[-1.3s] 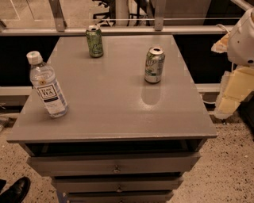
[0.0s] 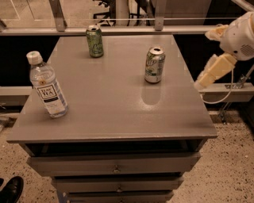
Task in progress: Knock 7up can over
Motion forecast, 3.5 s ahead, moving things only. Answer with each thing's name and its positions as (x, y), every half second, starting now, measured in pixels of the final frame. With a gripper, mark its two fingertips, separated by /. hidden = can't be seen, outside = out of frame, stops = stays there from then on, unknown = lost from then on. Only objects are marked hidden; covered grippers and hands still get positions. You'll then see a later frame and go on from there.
silver 7up can: (154, 65) (154, 65) (154, 65) (153, 65) (148, 65) (137, 73) (125, 81) (117, 86)
robot gripper: (197, 86)/(206, 34) (179, 82)/(189, 41) (165, 82)/(174, 47) (155, 85)/(161, 51) (147, 86)/(148, 49) (149, 87)/(148, 49) (151, 88)/(147, 49) (152, 88)/(146, 50)

